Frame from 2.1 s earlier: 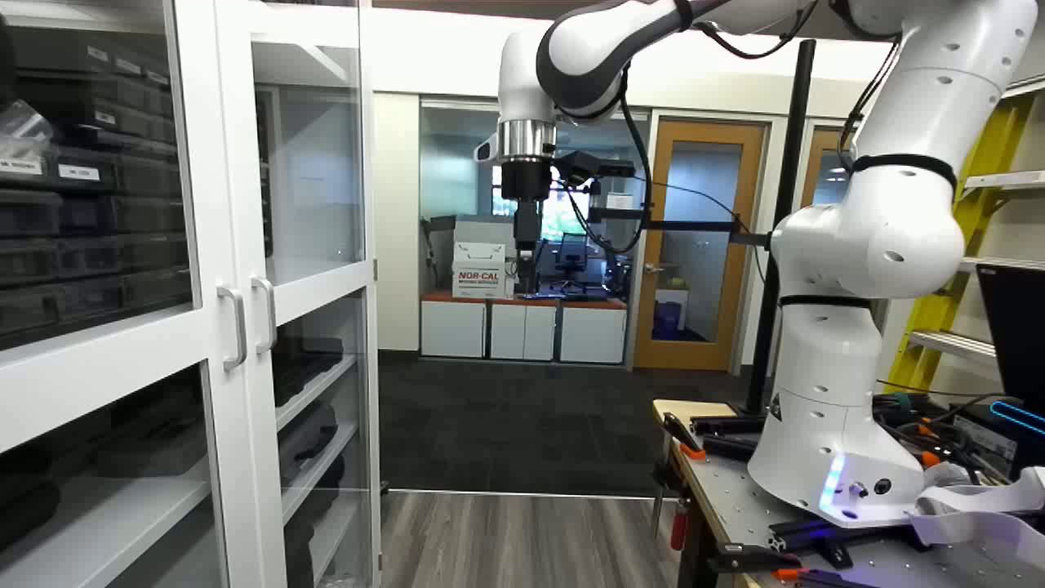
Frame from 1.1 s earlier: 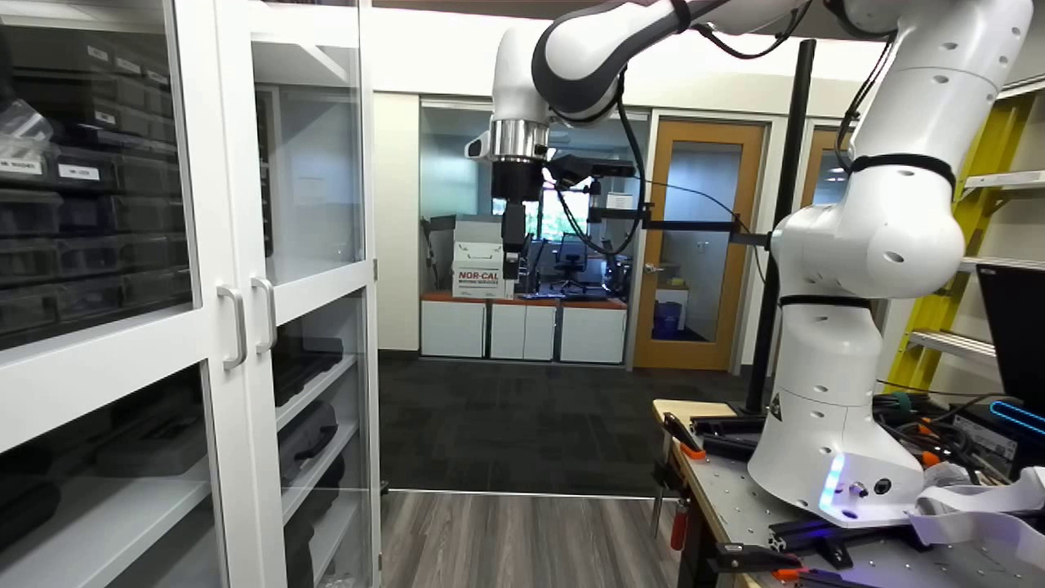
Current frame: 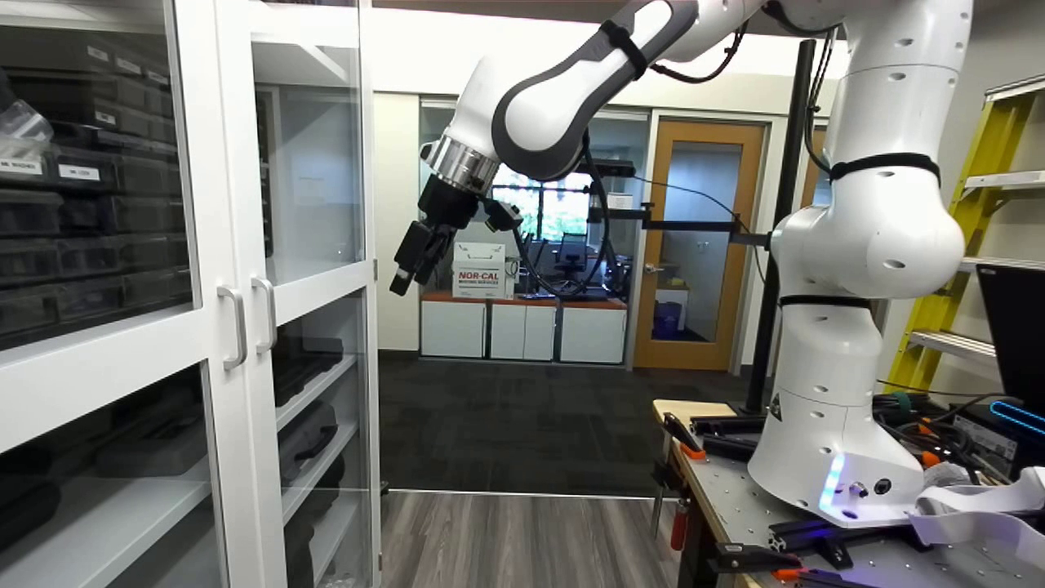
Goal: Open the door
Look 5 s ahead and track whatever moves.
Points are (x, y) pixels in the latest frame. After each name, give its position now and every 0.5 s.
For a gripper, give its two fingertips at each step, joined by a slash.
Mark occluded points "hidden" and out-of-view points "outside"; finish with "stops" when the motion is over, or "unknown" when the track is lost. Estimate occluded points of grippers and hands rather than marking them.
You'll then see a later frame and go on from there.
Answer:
gripper: (418, 281)/(397, 291) (410, 283)/(388, 293) (403, 290)/(380, 301) (369, 300)/(343, 313) (326, 295)/(295, 309) (297, 294)/(263, 307) (292, 294)/(258, 308) (282, 297)/(258, 306) (269, 301)/(262, 304) (273, 301)/(267, 304) (300, 303)/(296, 305)

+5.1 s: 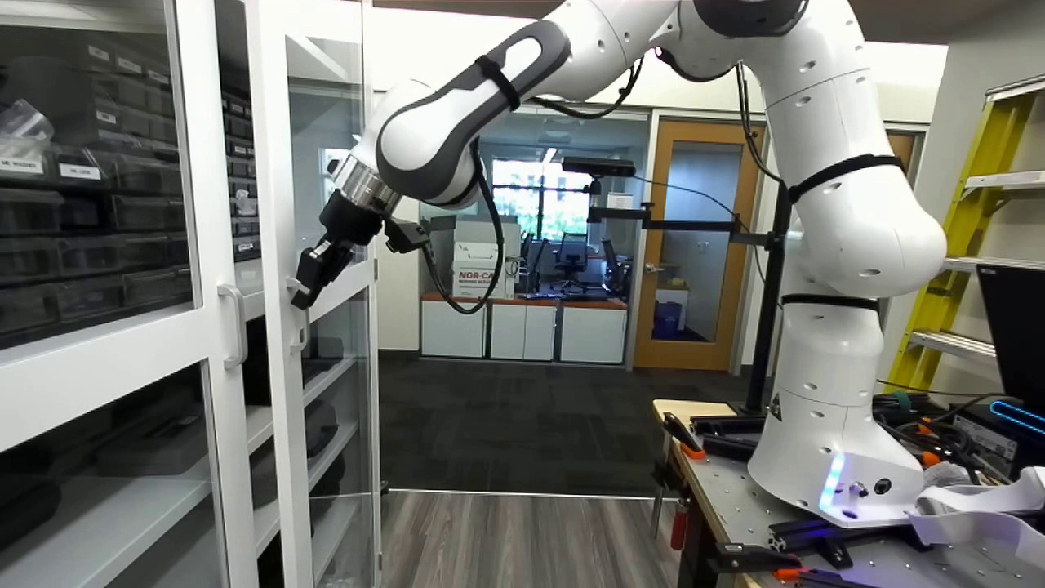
white-framed glass cabinet door: (322, 291) (333, 291) (350, 291) (371, 291) (396, 291) (418, 291) stops
gripper: (303, 303)/(299, 305) (324, 303)/(320, 305) (357, 304)/(355, 306) (393, 304)/(393, 305) (432, 301)/(432, 304) (477, 292)/(475, 298) (494, 282)/(491, 292) (495, 259)/(484, 266) (492, 238)/(473, 243) stops

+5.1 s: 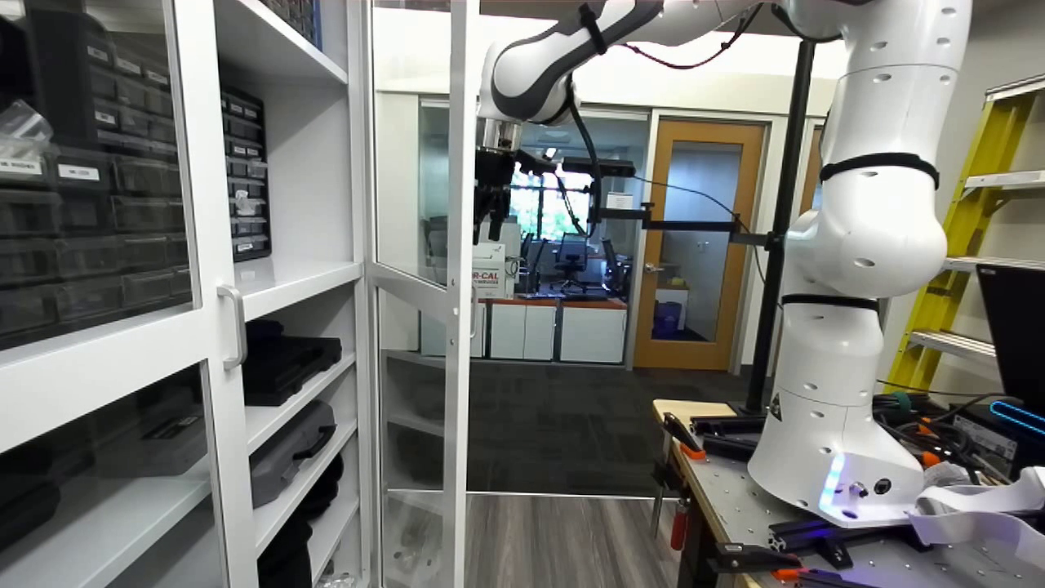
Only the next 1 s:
gripper: (493, 239)/(473, 243) (494, 236)/(476, 241) (522, 212)/(508, 215)

